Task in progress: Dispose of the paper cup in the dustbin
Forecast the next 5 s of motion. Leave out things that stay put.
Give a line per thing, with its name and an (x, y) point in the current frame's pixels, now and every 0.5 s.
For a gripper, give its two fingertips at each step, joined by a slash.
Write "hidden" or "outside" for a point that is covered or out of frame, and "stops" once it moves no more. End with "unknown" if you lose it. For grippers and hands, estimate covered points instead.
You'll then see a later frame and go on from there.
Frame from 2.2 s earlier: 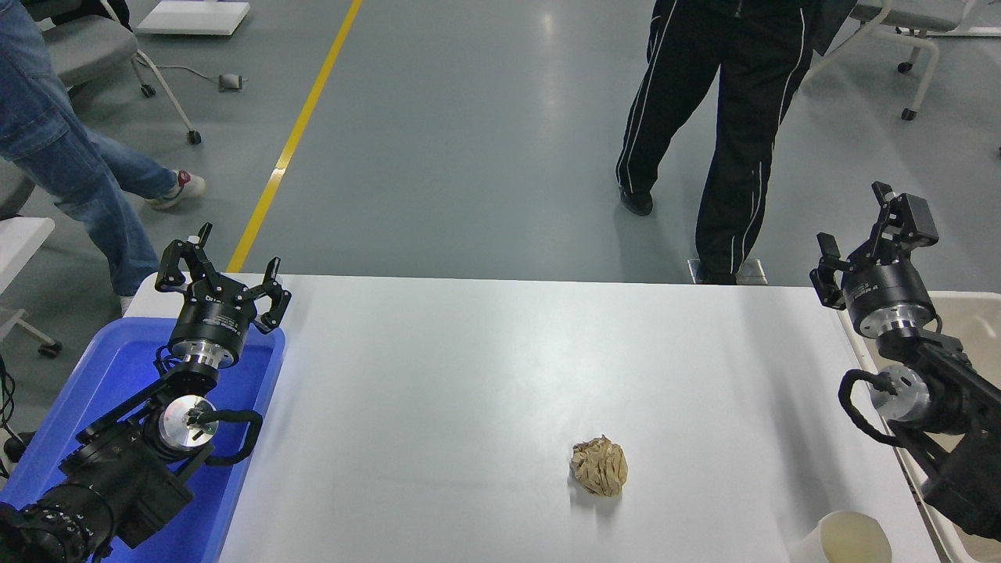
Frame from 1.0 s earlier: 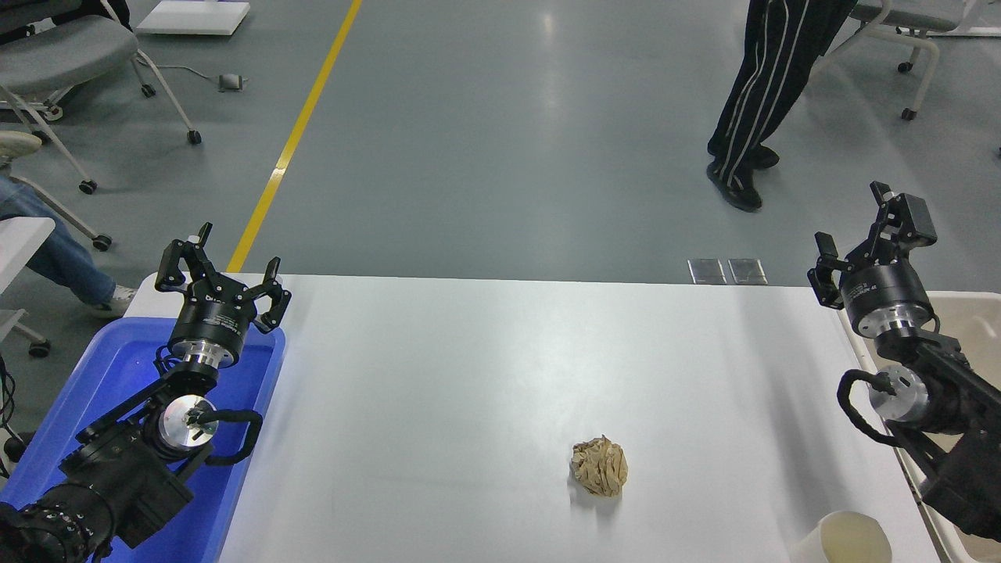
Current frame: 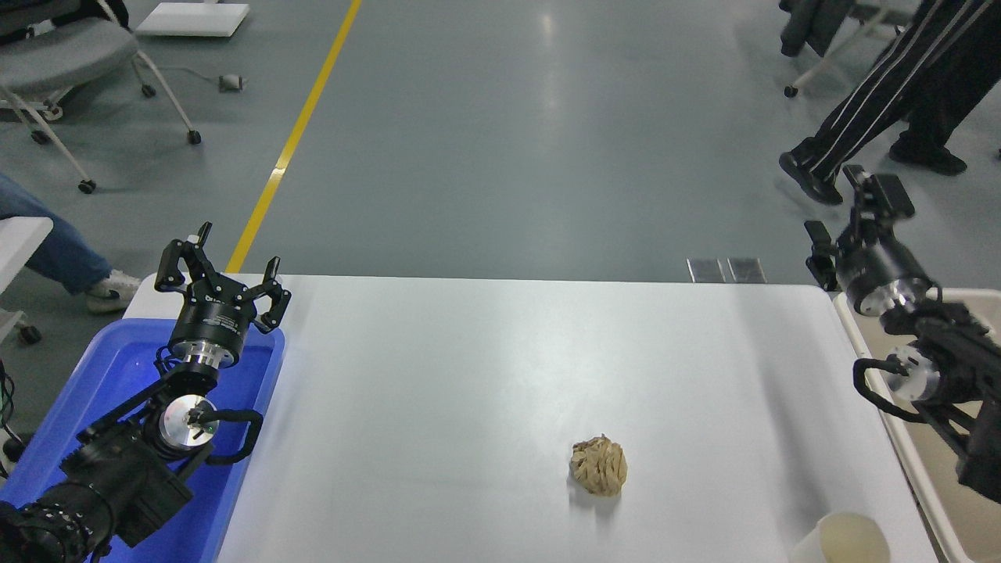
white paper cup: (841, 543) (841, 543) (841, 543) (841, 543) (841, 543) (843, 543) (845, 545) (843, 519) (874, 385) (926, 249) (979, 152)
robot's right gripper: (849, 158)/(814, 211) (783, 212)/(810, 247) (851, 395)/(901, 402) (884, 534)/(939, 538) (878, 542)/(935, 546) (856, 544)/(900, 546) (848, 551)/(848, 551) (844, 537)/(844, 537) (849, 388)/(849, 388) (938, 206)/(938, 206) outside

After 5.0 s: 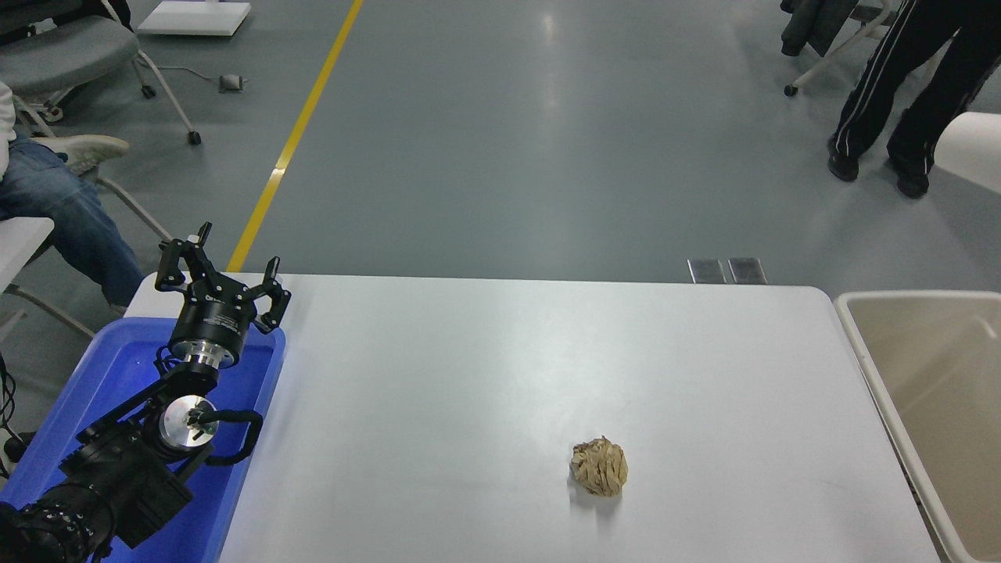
white paper cup: (978, 152) hidden hidden hidden hidden (982, 416) hidden hidden hidden hidden hidden
robot's right gripper: outside outside outside outside outside (991, 359)/outside outside outside/(988, 42) (960, 38)/(890, 102) (858, 182)/(803, 228) (848, 206)/(794, 249)

